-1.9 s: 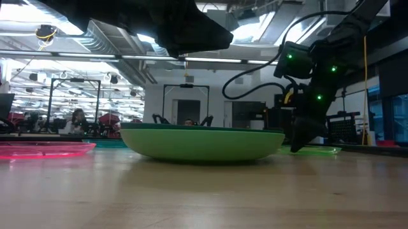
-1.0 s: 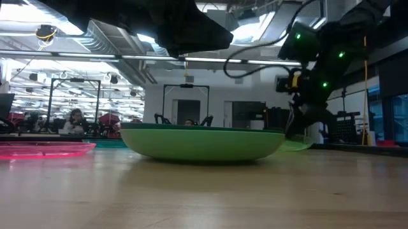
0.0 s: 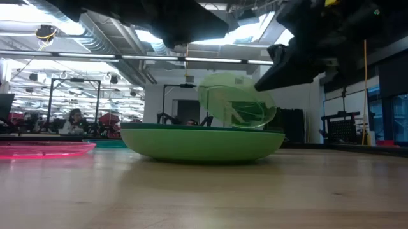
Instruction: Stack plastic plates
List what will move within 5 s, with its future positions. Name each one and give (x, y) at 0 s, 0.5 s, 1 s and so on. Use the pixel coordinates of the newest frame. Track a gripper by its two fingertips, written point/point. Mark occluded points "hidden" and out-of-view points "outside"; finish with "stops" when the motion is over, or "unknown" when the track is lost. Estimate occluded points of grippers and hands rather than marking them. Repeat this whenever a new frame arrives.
translucent green plate: (237, 101) (222, 98) (216, 97) (214, 120) hidden hidden hidden hidden hidden hidden hidden
robot's left gripper: (225, 33)/(227, 28) (213, 13)/(215, 8) (208, 14)/(211, 10) (206, 19)/(209, 16) (199, 52)/(202, 49) (190, 88)/(194, 85) (104, 105)/(108, 100) (49, 130)/(51, 129) (68, 129)/(69, 129) (78, 132)/(81, 134) (62, 149)/(63, 154)
robot's right gripper: (255, 87)/(255, 87) (245, 91)/(245, 91) (246, 73)/(246, 73) (240, 90)/(236, 90) (268, 71)/(255, 72) (314, 102)/(298, 102) (329, 114)/(312, 111) (327, 120)/(313, 117) (323, 120)/(310, 117) (324, 126)/(311, 123) (321, 123)/(309, 120)

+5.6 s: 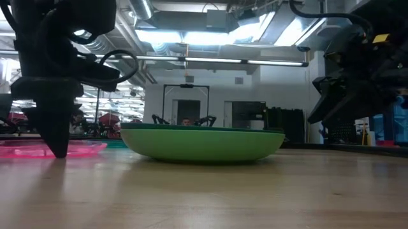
translucent pink plate: (50, 149) (61, 147) (86, 130) (140, 95) (194, 64) (210, 64) (207, 83) (205, 101) hidden hidden hidden
robot's left gripper: (61, 157)/(61, 159) (77, 151)/(77, 151) (90, 128)/(90, 128) (147, 74)/(147, 74) (204, 33)/(204, 33) (214, 49)/(214, 48) (205, 74)/(205, 74) (202, 85)/(202, 85) (188, 91)/(188, 90) (150, 69)/(150, 70) (114, 99)/(112, 103)

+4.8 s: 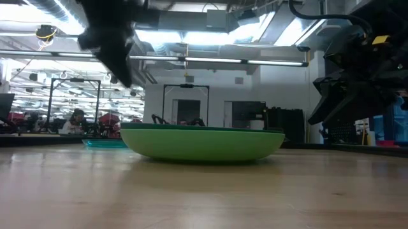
translucent teal plate: (110, 143) (110, 143) (110, 143) (110, 143) (109, 143) (124, 138) (168, 104) (182, 97) (196, 90) (200, 94) hidden
robot's left gripper: (129, 83)/(128, 86) (99, 116)/(98, 120) (106, 136)/(104, 140) (107, 142)/(106, 147) (105, 148)/(105, 149) (126, 134)/(126, 134) (164, 93)/(164, 93) (184, 52)/(184, 52) (192, 47)/(192, 47) (193, 72)/(193, 72) (178, 75)/(176, 72)

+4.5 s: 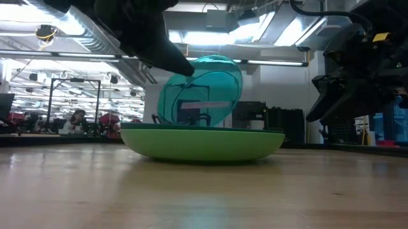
translucent orange plate: hidden hidden hidden hidden hidden hidden hidden (80, 53) (132, 77) (196, 108) (203, 132)
robot's left gripper: (193, 72)/(193, 72) (178, 75)/(176, 72) (104, 89)/(100, 82) outside outside outside outside (50, 90)/(50, 90) (160, 68)/(160, 68) (166, 99)/(167, 99) (163, 91)/(165, 90)

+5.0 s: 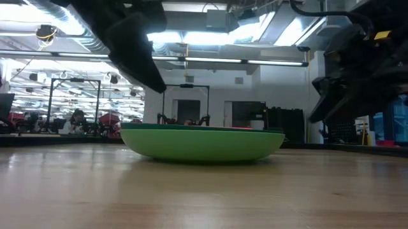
robot's left gripper: (163, 91)/(165, 90) (148, 94)/(148, 94) (117, 104)/(118, 103) (117, 90)/(116, 89) (119, 73)/(118, 73) (117, 72)/(117, 72) (115, 70)/(115, 70) (106, 52)/(106, 51) stops
robot's right gripper: (322, 122)/(309, 119) (330, 124)/(315, 122) (321, 109)/(313, 108) (321, 76)/(319, 76) (325, 57)/(324, 58) (324, 55)/(323, 55) (322, 58)/(321, 58) stops

